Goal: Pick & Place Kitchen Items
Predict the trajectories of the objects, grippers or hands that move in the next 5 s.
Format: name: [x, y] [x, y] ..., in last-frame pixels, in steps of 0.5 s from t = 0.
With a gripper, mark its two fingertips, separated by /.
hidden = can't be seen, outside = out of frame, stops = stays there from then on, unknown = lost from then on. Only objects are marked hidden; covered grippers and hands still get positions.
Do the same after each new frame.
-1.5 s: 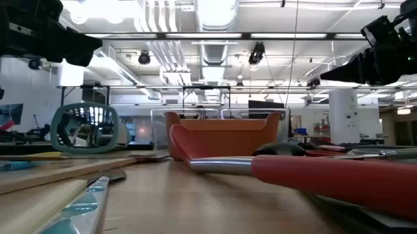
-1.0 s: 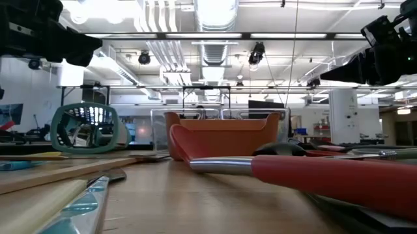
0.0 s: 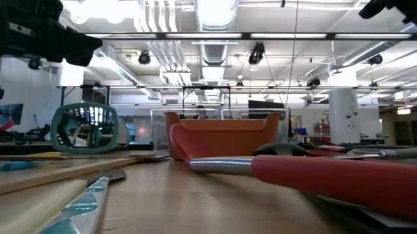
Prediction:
wooden spatula: hidden hidden hidden hidden hidden hidden hidden hidden [414, 139] [378, 97] [316, 76]
robot's right gripper: outside outside [335, 50]/[335, 50] outside outside outside outside outside outside [389, 98]/[388, 98] [297, 68]/[297, 69]

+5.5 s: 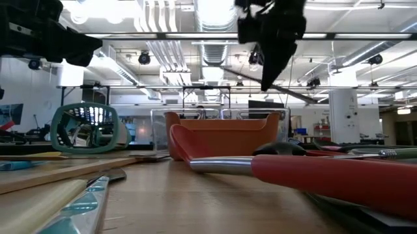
wooden spatula: [269, 85] [256, 97] [242, 103] [241, 112] [240, 121] [239, 128] stops
robot's right gripper: [264, 90]/[264, 90] [258, 101]/[258, 102] [242, 107]/[243, 108] [247, 125]/[247, 126] [241, 125]/[243, 127] [232, 100]/[235, 104] [269, 51]/[270, 53] [337, 62]/[339, 64] [353, 107]/[356, 107] [351, 127]/[355, 127] [353, 138]/[357, 138]

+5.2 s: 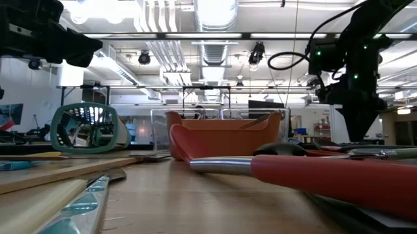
pink-headed spatula: [351, 150] [351, 150] [351, 150] [345, 142] [331, 128] [285, 91] [260, 87] hidden hidden hidden hidden
clear plastic bin: [255, 131] [255, 131] [255, 131] [255, 131] [255, 131] [255, 131] [255, 131] [256, 130] [256, 130] [256, 130] [266, 127]
robot's right gripper: [354, 143]/[358, 143] [354, 158]/[357, 157] [352, 155]/[353, 155] [349, 149]/[349, 149] [333, 131]/[333, 131] [282, 86]/[282, 86] [256, 85]/[256, 85] [253, 113]/[253, 113] [253, 124]/[253, 124] [254, 143]/[254, 143] [254, 146]/[255, 146]

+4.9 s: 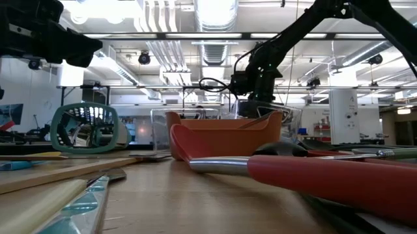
clear plastic bin: [266, 127] [266, 127] [266, 127] [265, 130] [265, 131] [265, 131] [265, 131] [258, 131] stops
robot's right gripper: [254, 146]/[254, 146] [253, 145]/[254, 146] [248, 142]/[254, 144] [239, 105]/[245, 109] [243, 54]/[247, 59] [271, 84]/[271, 86] [259, 105]/[259, 106] [239, 114]/[239, 114] [225, 82]/[225, 82] [239, 21]/[239, 21] [281, 10]/[281, 10]

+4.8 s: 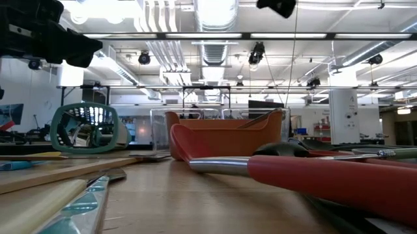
dark serving spoon: [353, 148] [353, 148] [353, 148] [353, 148] [353, 148] [353, 148] [352, 146] [340, 115] [314, 78] [286, 41] [258, 18]
robot's left gripper: [103, 57]/[102, 57] [103, 57]/[102, 57] [103, 57]/[102, 57] [103, 57]/[102, 57] [103, 57]/[102, 57] [103, 57]/[102, 57] [103, 57]/[102, 57] [103, 57]/[102, 57] [103, 57]/[102, 57] [97, 76]/[96, 76] [92, 88]/[91, 88]
robot's right gripper: [259, 6]/[259, 6] [308, 26]/[308, 26] [343, 86]/[343, 86] [342, 117]/[346, 117] [342, 132]/[354, 132] [349, 162]/[360, 160] [351, 156]/[355, 155] [333, 123]/[337, 123] [281, 56]/[284, 58] [260, 7]/[261, 10] outside

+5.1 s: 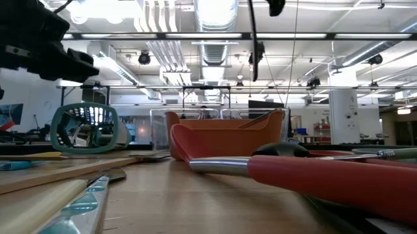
dark serving spoon: [252, 18] [214, 25] [200, 24] [202, 19] [202, 18] [203, 20] [202, 21] [201, 21] [199, 21] [194, 19] [188, 21]
robot's left gripper: [97, 82]/[96, 82] outside [161, 10]/[157, 5] [197, 15]/[193, 10] [201, 15]/[197, 9] [207, 4]/outside outside [221, 2]/outside outside [211, 3]/[210, 1] [200, 30]/[202, 30]
robot's right gripper: outside outside outside outside outside outside outside outside outside outside [262, 50]/[269, 51]

